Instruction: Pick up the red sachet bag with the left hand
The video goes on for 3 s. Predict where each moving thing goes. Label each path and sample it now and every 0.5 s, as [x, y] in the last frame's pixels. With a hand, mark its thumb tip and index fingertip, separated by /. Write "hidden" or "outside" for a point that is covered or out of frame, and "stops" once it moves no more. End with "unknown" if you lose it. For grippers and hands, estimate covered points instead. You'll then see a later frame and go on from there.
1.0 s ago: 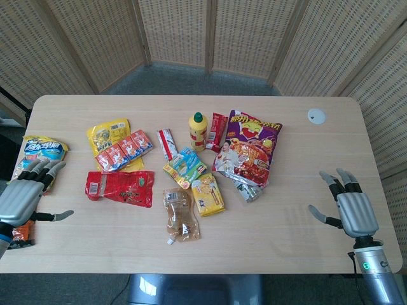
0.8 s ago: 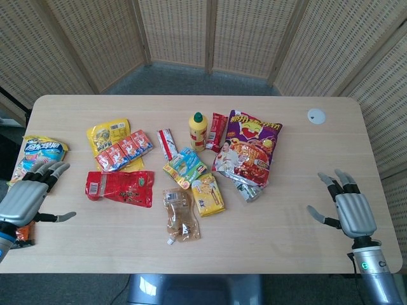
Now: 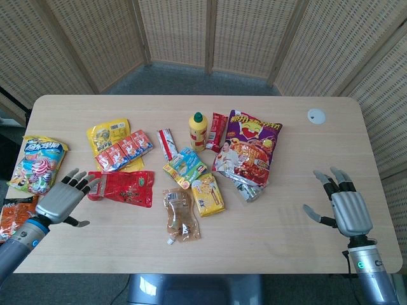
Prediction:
red sachet bag: [120, 188] [120, 188] [120, 188] [118, 190] [115, 191] [115, 184] [109, 163]
left robot hand: [89, 222]/[100, 180] [109, 213]/[119, 174] [121, 207]/[132, 171] [120, 206]/[133, 176] [117, 200]/[130, 177] [115, 191]/[125, 167] [107, 171]/[113, 143]
right robot hand: [303, 205]/[314, 170] [315, 207]/[328, 173] [323, 208]/[338, 174] [327, 209]/[343, 174] stops

